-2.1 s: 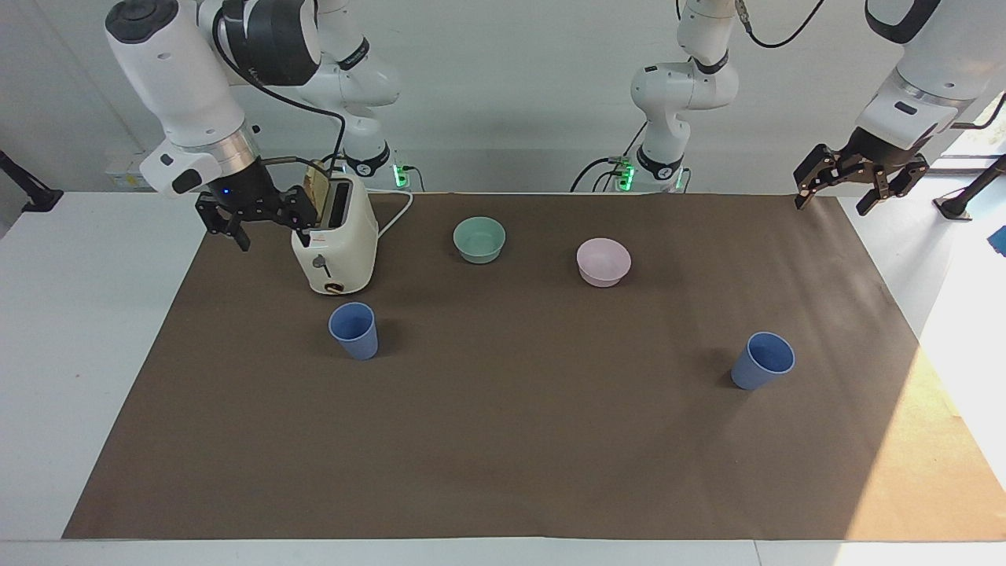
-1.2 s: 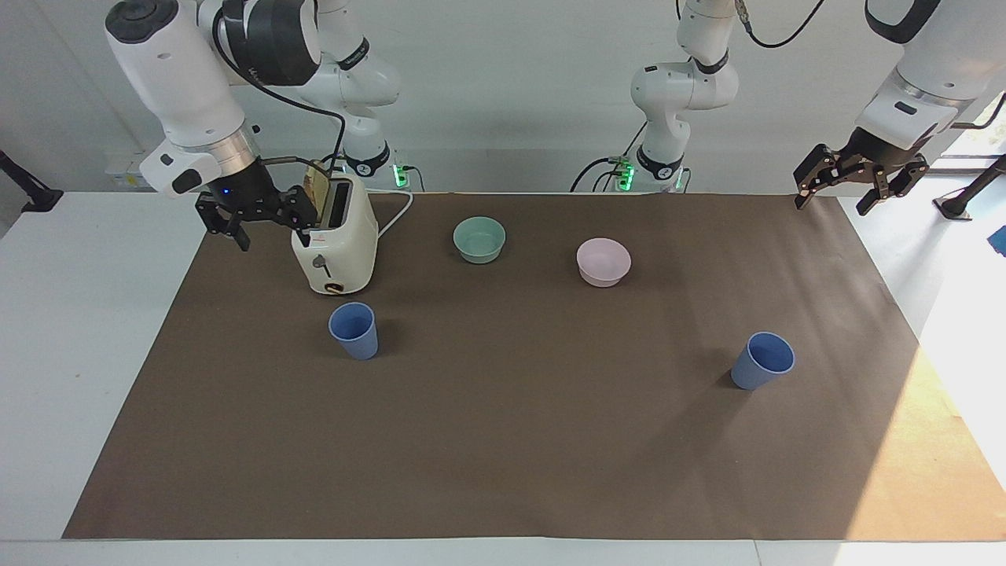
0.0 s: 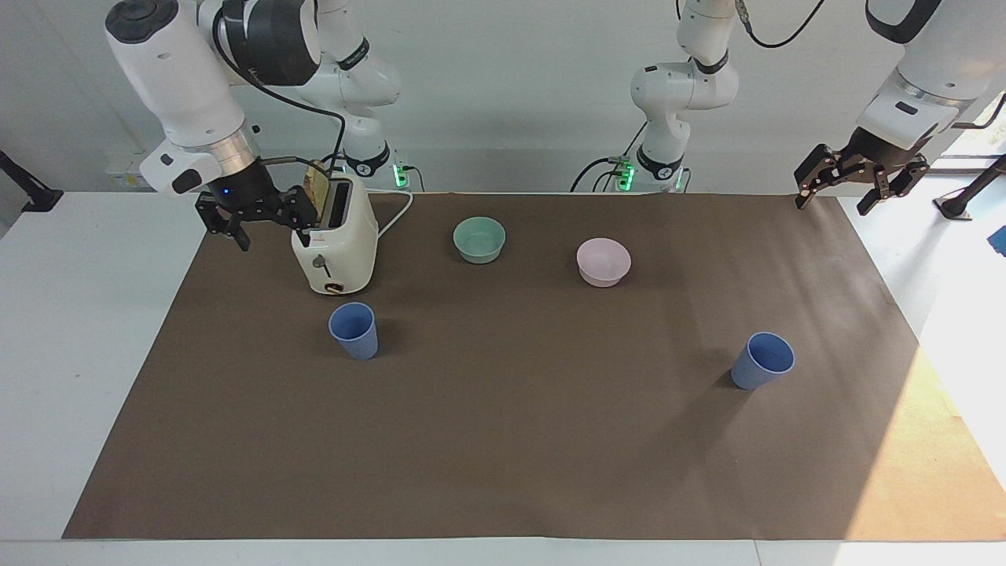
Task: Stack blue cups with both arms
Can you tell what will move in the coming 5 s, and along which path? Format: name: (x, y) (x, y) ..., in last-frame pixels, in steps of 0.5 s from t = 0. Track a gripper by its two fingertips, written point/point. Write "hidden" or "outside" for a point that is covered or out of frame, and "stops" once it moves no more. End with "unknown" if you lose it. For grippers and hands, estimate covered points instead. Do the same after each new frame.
blue cup: (762, 362) (762, 362) (762, 362) (762, 362) (762, 362) (762, 362) (762, 362) (762, 362) (762, 361) (752, 340) (657, 320)
robot's left gripper: (803, 205)/(861, 210) (803, 205)/(861, 210) (803, 205)/(861, 210) (813, 213)/(871, 217) (803, 258)/(859, 262) (803, 307)/(859, 310) (791, 346)/(842, 348) (773, 358)/(821, 359) (780, 361)/(794, 361) (779, 337)/(781, 337) (673, 317)/(676, 317)

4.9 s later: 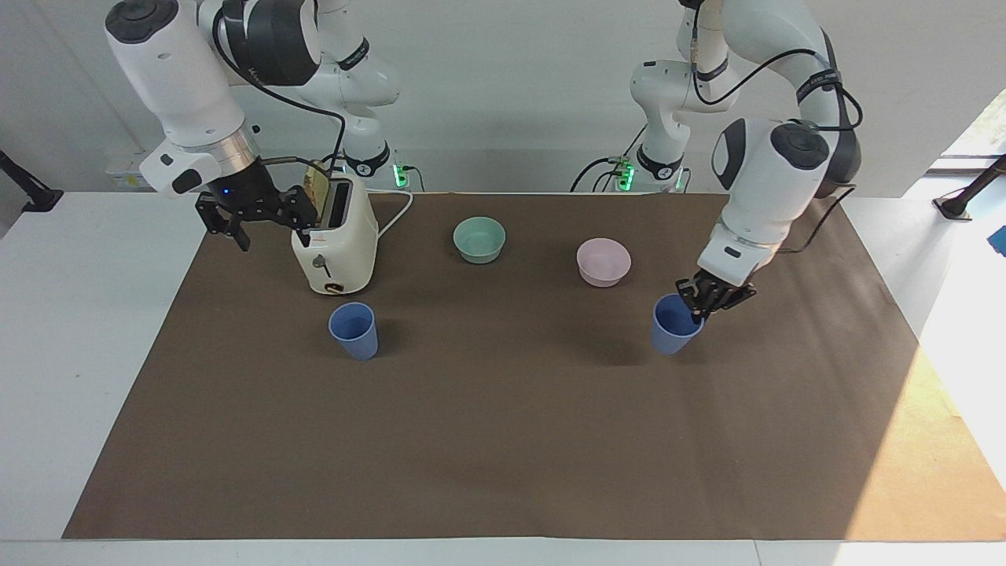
blue cup: (676, 324) (584, 305) (561, 309) (544, 322) stops
blue cup: (354, 330) (354, 330) (354, 330) (354, 330) (354, 330) (354, 330) (354, 330) (352, 325) (370, 307) (441, 282) (522, 274)
robot's left gripper: (697, 321)/(700, 321) (604, 301)/(606, 301) (580, 302)/(582, 302) (552, 321)/(574, 314) (597, 306)/(641, 300) (707, 269)/(759, 268) (775, 237)/(831, 238) (797, 215)/(855, 219) stops
robot's right gripper: (248, 247)/(305, 243) (248, 247)/(305, 243) (248, 247)/(304, 244) (257, 257)/(314, 252) (284, 302)/(333, 298) (302, 319)/(348, 315) (314, 333)/(349, 330) (332, 333)/(334, 332) (338, 309)/(340, 309) (420, 281)/(422, 281) (502, 266)/(505, 266)

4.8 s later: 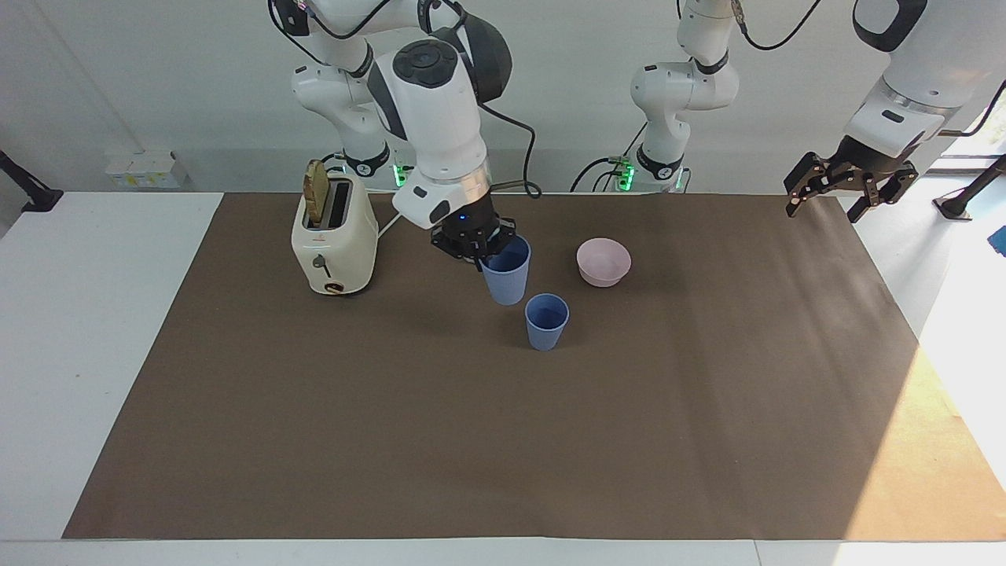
blue cup: (505, 270) (553, 282) (552, 293) (549, 310) stops
robot's right gripper: (480, 268)/(483, 268) (531, 282)/(534, 282) (529, 292)/(531, 292) (525, 300)/(527, 299) (502, 304)/(538, 301) (407, 307)/(460, 301) (313, 277)/(372, 272) (279, 252)/(337, 249) stops

